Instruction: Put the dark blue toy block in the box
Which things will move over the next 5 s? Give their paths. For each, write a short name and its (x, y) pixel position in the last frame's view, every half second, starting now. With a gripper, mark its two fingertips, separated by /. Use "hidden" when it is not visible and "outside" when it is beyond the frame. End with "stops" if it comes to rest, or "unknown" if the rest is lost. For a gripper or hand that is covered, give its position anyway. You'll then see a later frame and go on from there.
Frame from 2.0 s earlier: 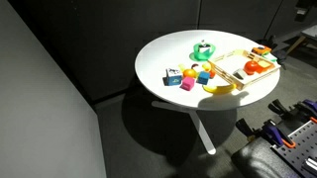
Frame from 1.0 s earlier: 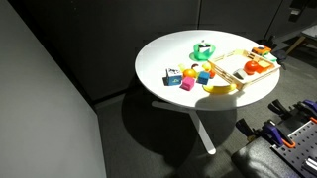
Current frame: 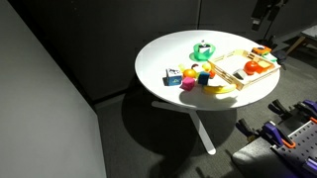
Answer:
gripper: (271, 21)/(256, 30) (250, 29)/(236, 37) (235, 35)/(223, 42) (227, 39)/(217, 45) (226, 39)/(216, 45) (225, 43)/(215, 49) (222, 50)/(212, 56) (220, 58)/(210, 65) (219, 65)/(210, 72) (216, 70)/(207, 77) (212, 70)/(205, 77)

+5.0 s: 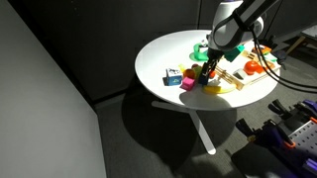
dark blue toy block: (203, 78) (203, 78) (203, 78) (203, 78) (203, 78) (206, 74) (211, 67) (217, 65) (222, 63) (221, 62) (219, 61)
gripper: (212, 70)/(205, 77) (212, 71)/(205, 78) (212, 73)/(205, 80) (210, 73)/(203, 80) (208, 75)/(203, 79) (212, 71)/(207, 75) (218, 63)/(212, 67) (228, 55)/(220, 57) (240, 53)/(230, 55) (243, 48)/(229, 51) (247, 48)/(234, 52)

